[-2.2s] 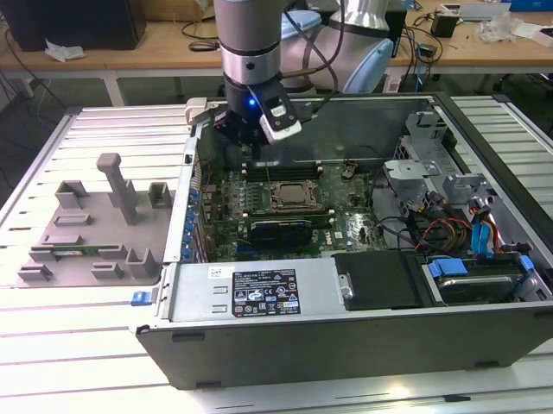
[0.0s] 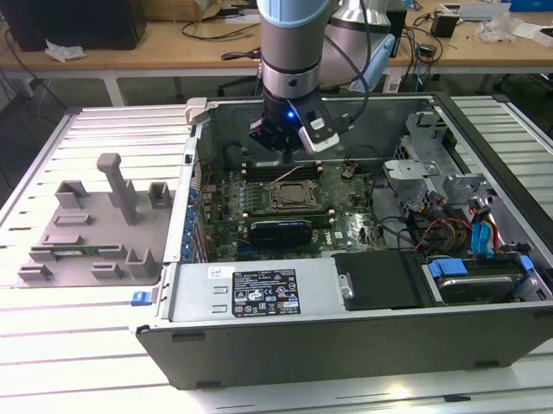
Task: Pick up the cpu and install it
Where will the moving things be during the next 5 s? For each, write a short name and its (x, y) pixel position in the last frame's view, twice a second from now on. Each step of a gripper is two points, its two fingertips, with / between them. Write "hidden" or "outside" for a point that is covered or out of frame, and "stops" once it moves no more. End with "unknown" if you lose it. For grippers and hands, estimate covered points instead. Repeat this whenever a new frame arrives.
gripper: (287, 162)/(287, 162) (290, 165)/(290, 165) (290, 170)/(290, 170) (290, 172)/(290, 172) (290, 172)/(290, 172) (290, 173)/(290, 173) (291, 174)/(291, 174) (292, 174)/(292, 174) (294, 175)/(293, 175) stops

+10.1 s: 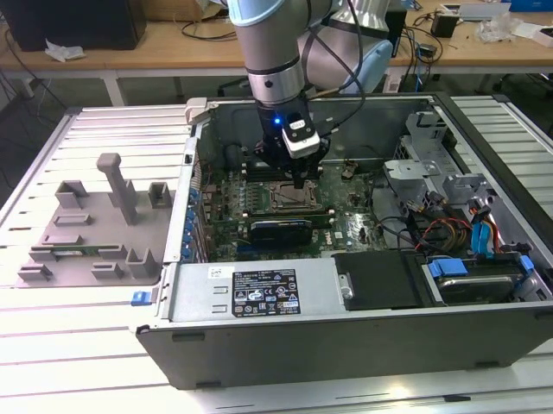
gripper: (300, 188)/(300, 188) (298, 189)/(297, 189) (290, 190)/(290, 190) (289, 189)/(289, 189) (292, 189)/(291, 189) (292, 189)/(292, 189) (293, 188)/(292, 188) (293, 188)/(292, 188) (293, 188)/(292, 188) (293, 185)/(292, 185) (293, 183)/(293, 183)

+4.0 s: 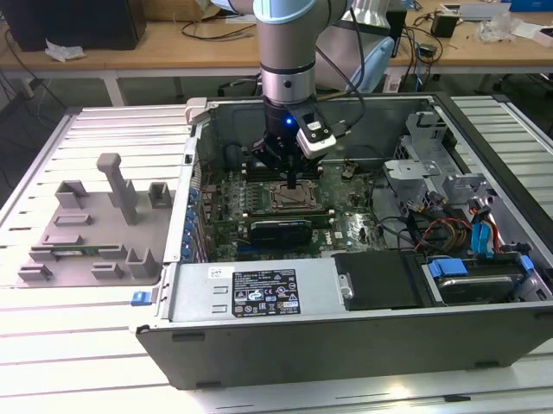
gripper: (293, 188)/(292, 188) (293, 185)/(292, 185) (293, 183)/(293, 183) (293, 182)/(293, 182) (293, 182)/(293, 182) (293, 184)/(293, 184) (294, 189)/(294, 189) (295, 194)/(294, 194) (296, 199)/(295, 199) (296, 203)/(296, 203) (293, 206)/(293, 206)

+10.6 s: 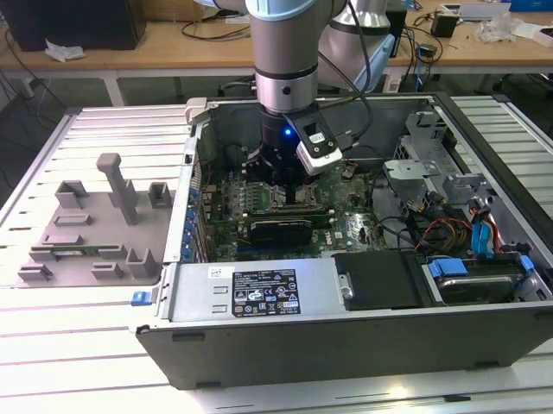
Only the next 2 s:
gripper: (292, 203)/(292, 203) (287, 203)/(287, 204) (282, 207)/(282, 207) (280, 210)/(280, 210) (276, 210)/(276, 210)

